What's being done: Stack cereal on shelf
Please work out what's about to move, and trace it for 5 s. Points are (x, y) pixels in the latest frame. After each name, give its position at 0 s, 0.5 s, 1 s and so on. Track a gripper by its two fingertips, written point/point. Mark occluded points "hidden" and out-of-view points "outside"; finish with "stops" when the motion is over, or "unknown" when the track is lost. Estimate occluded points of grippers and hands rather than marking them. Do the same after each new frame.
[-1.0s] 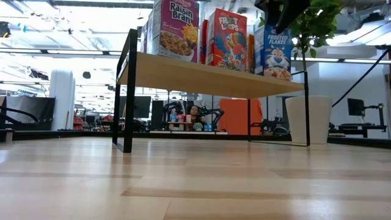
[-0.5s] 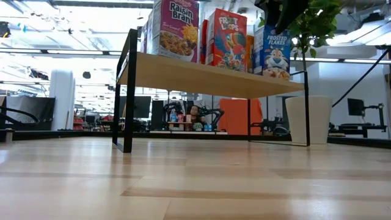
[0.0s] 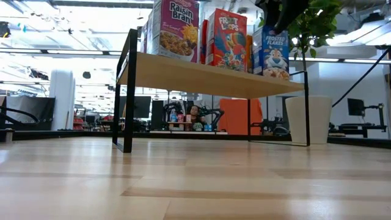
robot's left gripper: outside outside outside outside outside (71, 10)/(71, 10) (76, 35)/(76, 35) (56, 24)/(56, 24) (59, 28)/(59, 28) stops
robot's right gripper: (279, 34)/(267, 35) (280, 32)/(268, 34) outside outside outside (338, 21)/(320, 45) (334, 40)/(313, 57) (337, 40)/(315, 56) stops

